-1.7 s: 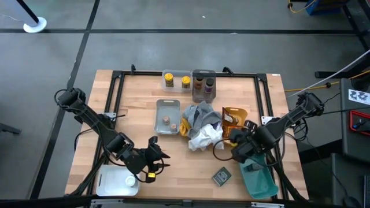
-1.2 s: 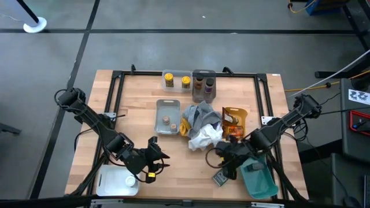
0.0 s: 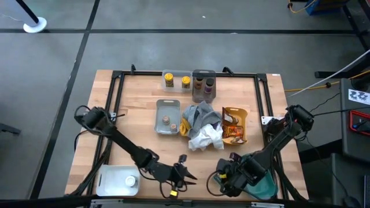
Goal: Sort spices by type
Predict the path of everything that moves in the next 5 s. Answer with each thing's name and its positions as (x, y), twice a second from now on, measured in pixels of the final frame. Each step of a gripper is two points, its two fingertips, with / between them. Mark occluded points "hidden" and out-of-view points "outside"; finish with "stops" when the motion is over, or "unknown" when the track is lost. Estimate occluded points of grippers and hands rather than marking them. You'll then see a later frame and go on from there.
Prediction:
dark green spice tin: (221, 176) (221, 176) (221, 176) (222, 176) (222, 177) (222, 178) (220, 180) (217, 183) stops
robot's left gripper: (196, 180)/(196, 183) (214, 189)/(214, 189) (218, 180)/(218, 180) (216, 179)/(216, 179) (218, 180)/(218, 180) (217, 180)/(217, 180) (214, 182)/(214, 182) (211, 182)/(211, 182) (213, 183)/(213, 183) stops
robot's right gripper: (220, 179)/(222, 172) (226, 169)/(227, 168) (226, 167)/(226, 167) (225, 168)/(225, 167) (225, 168)/(225, 167) (225, 168)/(225, 168) (225, 169)/(225, 168) (225, 169)/(225, 168) (224, 175)/(224, 174) (225, 187)/(225, 186) (223, 189)/(225, 183)

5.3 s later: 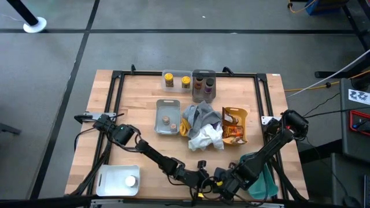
robot's left gripper: (215, 184)/(215, 184) (220, 186)/(220, 186) (217, 185)/(217, 185) (212, 180)/(212, 180) (205, 176)/(205, 176) (199, 172)/(199, 172) (183, 157)/(183, 157) (150, 136)/(150, 136) (141, 126)/(141, 126) (135, 117)/(135, 117) (136, 111)/(136, 111)
robot's right gripper: (224, 191)/(226, 185) (228, 194)/(229, 188) (236, 202)/(237, 195) (228, 199)/(232, 194) (224, 201)/(229, 198) (224, 203)/(229, 200) (228, 202)/(233, 199) (228, 202)/(234, 200) (227, 201)/(233, 201) (223, 197)/(229, 197) (222, 196)/(228, 196)

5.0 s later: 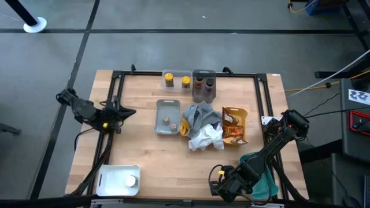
robot's left gripper: (136, 111)/(136, 111) (143, 120)/(143, 120) stops
robot's right gripper: (222, 196)/(228, 196) (220, 194)/(226, 194) (220, 194)/(226, 194) (220, 194)/(226, 194) (217, 191)/(223, 191) (219, 190)/(225, 191) (219, 188)/(229, 190) (218, 187)/(229, 191) (217, 185)/(227, 189) stops

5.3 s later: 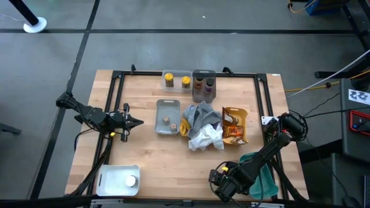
robot's right gripper: (218, 184)/(229, 188) (220, 184)/(227, 187) (221, 185)/(226, 187) (221, 185)/(226, 187) (222, 184)/(228, 186) (235, 176)/(240, 178) (246, 182)/(252, 184) (258, 185)/(265, 187) (255, 185)/(262, 187) (255, 184)/(263, 186) (252, 180)/(264, 183)

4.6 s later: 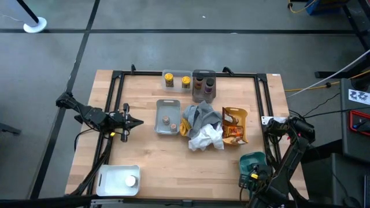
robot's right gripper: (255, 183)/(263, 185) (250, 178)/(261, 181) (227, 163)/(236, 163) (214, 137)/(222, 132) (223, 100)/(233, 93) (210, 94)/(217, 83) (223, 102)/(226, 91) (239, 112)/(240, 101) (243, 115)/(243, 105) (235, 121)/(235, 112) (232, 125)/(232, 115)

